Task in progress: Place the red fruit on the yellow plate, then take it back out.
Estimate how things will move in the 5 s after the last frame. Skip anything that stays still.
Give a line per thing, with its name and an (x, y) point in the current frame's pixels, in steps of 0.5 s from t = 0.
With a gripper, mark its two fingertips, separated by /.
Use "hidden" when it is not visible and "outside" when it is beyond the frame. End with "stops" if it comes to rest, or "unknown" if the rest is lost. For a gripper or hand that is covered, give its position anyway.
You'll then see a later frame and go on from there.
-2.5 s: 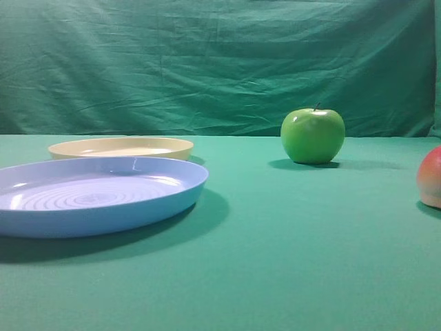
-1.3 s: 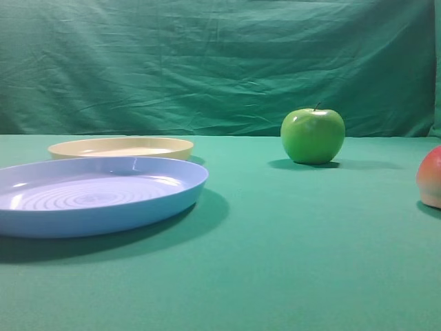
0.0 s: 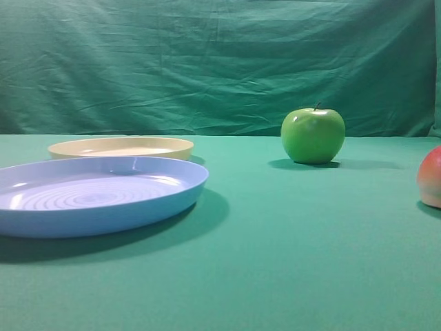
red fruit: (440, 177) (440, 177) (440, 177) (440, 177) (440, 177) (426, 128) (327, 37) (203, 49) (140, 112) (133, 139) (129, 140)
black robot gripper: outside outside outside outside (426, 189)/(440, 179) (414, 145)/(437, 136) (311, 46)/(340, 39) (187, 57)/(218, 47) (122, 121)/(158, 108) (111, 136)/(160, 128) (133, 77)/(169, 77)

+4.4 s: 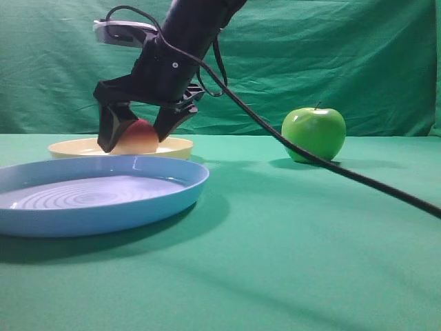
black robot gripper: (105, 150)/(158, 140) (132, 79)/(168, 80) outside outside outside outside outside outside outside outside outside

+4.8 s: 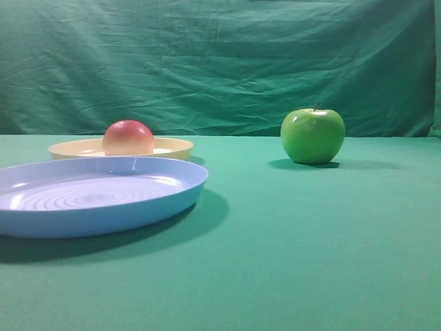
red fruit: (129, 140) (129, 140) (129, 140) (129, 140) (129, 140) (129, 140) (129, 140) (129, 140) (129, 140) (129, 140) (134, 131)
black robot gripper: outside outside outside outside outside outside outside outside (185, 45)/(192, 45) (131, 96)/(166, 92) (98, 127)/(151, 119)

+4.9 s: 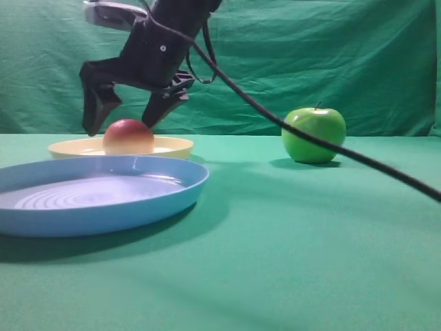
red fruit: (129, 140) (149, 103) (170, 65) hidden hidden hidden hidden hidden hidden hidden hidden
black robot gripper: (90, 134)/(146, 128) (122, 102)/(165, 93) (153, 69)/(184, 59) outside outside outside outside outside outside outside outside

